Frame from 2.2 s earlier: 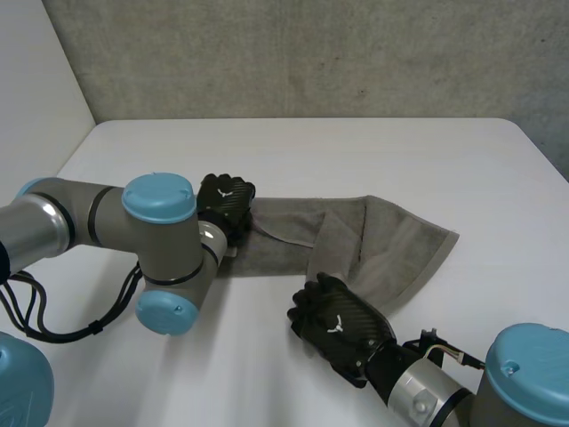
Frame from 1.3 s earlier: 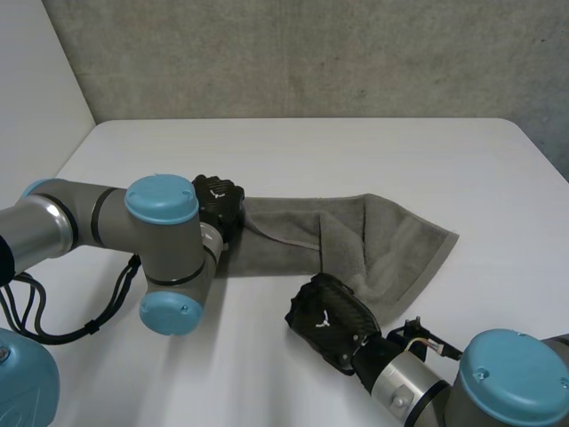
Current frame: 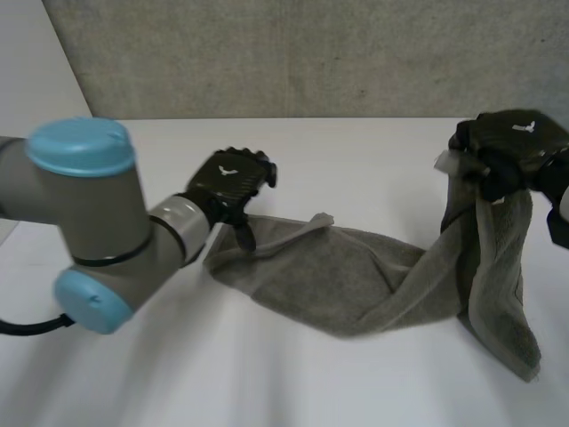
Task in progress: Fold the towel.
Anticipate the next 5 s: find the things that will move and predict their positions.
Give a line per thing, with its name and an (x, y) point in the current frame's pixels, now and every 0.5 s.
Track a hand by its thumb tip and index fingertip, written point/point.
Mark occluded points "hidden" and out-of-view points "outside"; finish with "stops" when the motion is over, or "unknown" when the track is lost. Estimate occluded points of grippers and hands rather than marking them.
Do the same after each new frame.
gray towel: (387, 278) (389, 279) (390, 281) (364, 251) (319, 202) (299, 116) (292, 133) (296, 205) (306, 219) (298, 220) (299, 220)
left robot hand: (250, 248)/(273, 184) (270, 237)/(289, 188) (290, 227)/(304, 192) (244, 177)/(256, 152) (156, 101)/(167, 81) (128, 38)/(139, 24) (124, 98)/(137, 84) (123, 202)/(137, 171) (148, 237)/(162, 183) (170, 244)/(185, 193) (174, 254)/(187, 216)
right robot hand: (469, 176)/(452, 149) (461, 187)/(444, 161) (452, 198)/(436, 173) (452, 168)/(438, 141) (456, 110)/(446, 80) (454, 51)/(446, 27) (446, 109)/(433, 90) (451, 216)/(424, 175) (455, 267)/(416, 188) (436, 286)/(405, 207) (438, 285)/(411, 223)

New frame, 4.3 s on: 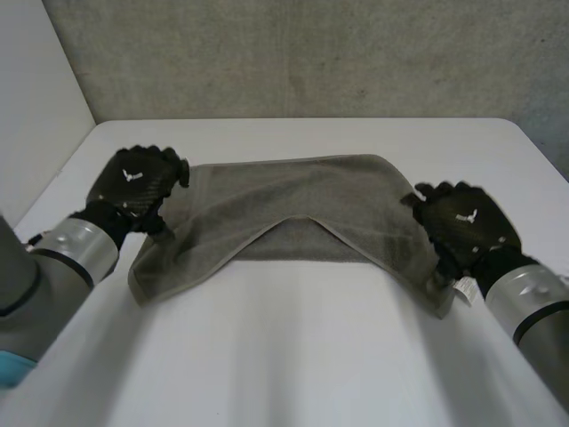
gray towel: (298, 221) (299, 220) (300, 220) (306, 220) (314, 220) (303, 223) (293, 226) stops
left robot hand: (169, 240)/(185, 184) (172, 250)/(186, 207) (176, 259)/(188, 230) (171, 257)/(181, 237) (156, 242)/(164, 222) (143, 240)/(152, 219) (131, 239)/(141, 216) stops
right robot hand: (436, 286)/(403, 201) (437, 285)/(409, 217) (439, 284)/(414, 233) (449, 272)/(427, 231) (463, 255)/(441, 213) (449, 283)/(424, 237) (435, 311)/(408, 261) (428, 313)/(399, 268) (431, 329)/(402, 285) (435, 336)/(405, 292) (433, 317)/(409, 285)

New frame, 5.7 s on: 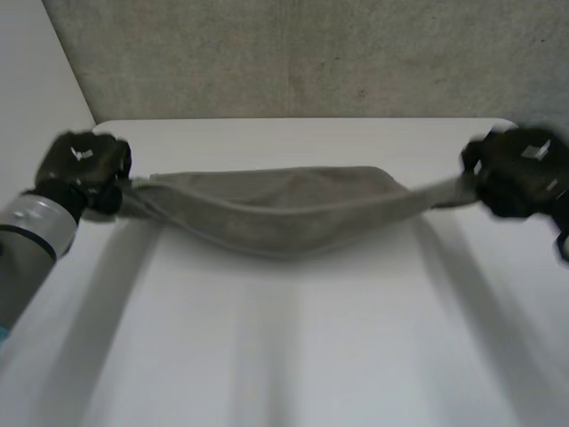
gray towel: (280, 206) (283, 146) (286, 87) (296, 121) (311, 185) (318, 193) (316, 207) (313, 221) (320, 225) stops
left robot hand: (116, 200)/(127, 178) outside outside (171, 208)/(181, 190) (138, 184)/(147, 165) (126, 171)/(134, 152) (141, 176)/(150, 158) (156, 181)/(165, 165) (170, 198)/(174, 159) (168, 224)/(170, 175) (155, 235)/(164, 198)
right robot hand: (480, 196)/(466, 169) outside outside (429, 196)/(413, 176) (500, 158)/(482, 136) (530, 148)/(513, 123) (502, 172)/(488, 147) (475, 196)/(463, 171) (475, 202)/(460, 151) (478, 217)/(451, 150) (478, 252)/(447, 188)

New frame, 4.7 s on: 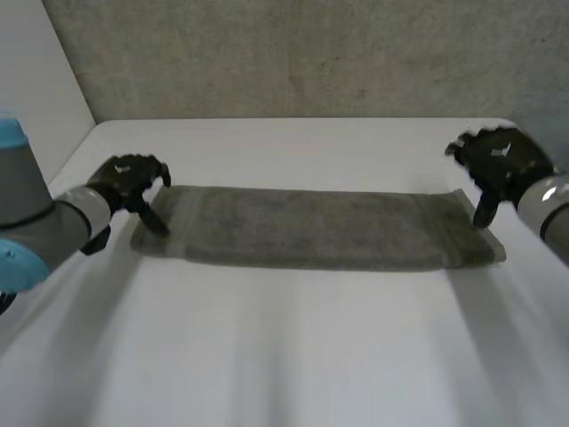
gray towel: (318, 229) (318, 229) (318, 229) (319, 228) (320, 228) (308, 232) (293, 238) (284, 242) (285, 242) (288, 239) (293, 235)
left robot hand: (166, 234)/(168, 184) (147, 236)/(162, 207) (150, 238)/(161, 216) (148, 238)/(160, 216) (146, 238)/(158, 216) (146, 238)/(158, 207) (146, 236)/(157, 196) (166, 246)/(178, 200) (195, 275)/(215, 231) (206, 267)/(229, 232) (229, 229)/(245, 200)
right robot hand: (479, 224)/(447, 152) (477, 270)/(447, 212) (472, 274)/(450, 230) (474, 267)/(455, 230) (475, 259)/(460, 230) (395, 260)/(376, 230) (294, 263)/(270, 230) (291, 272)/(260, 226) (378, 288)/(341, 226) (379, 297)/(344, 237) (381, 296)/(345, 236)

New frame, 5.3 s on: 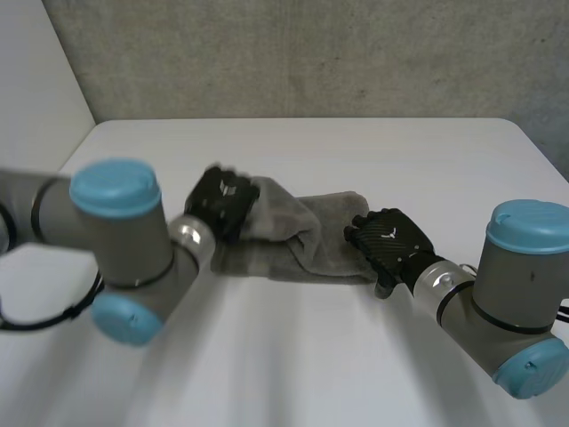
gray towel: (295, 234) (290, 236) (290, 237) (298, 239) (306, 241) (311, 242) (331, 248) (326, 260) (314, 265) stops
left robot hand: (238, 233)/(254, 203) (218, 256)/(235, 228) (204, 237)/(220, 208) (215, 249)/(232, 219) (226, 261)/(243, 229) (231, 262)/(252, 226) (220, 254)/(243, 201) (220, 229)/(235, 162) (244, 237)/(256, 167) (273, 283)/(286, 220) (269, 275)/(282, 211)
right robot hand: (382, 295)/(348, 236) (366, 286)/(336, 237) (345, 271)/(323, 240) (364, 276)/(343, 239) (383, 280)/(363, 237) (397, 283)/(378, 239) (429, 281)/(413, 249) (346, 285)/(327, 255) (314, 277)/(290, 227) (364, 269)/(338, 197) (365, 265)/(339, 193)

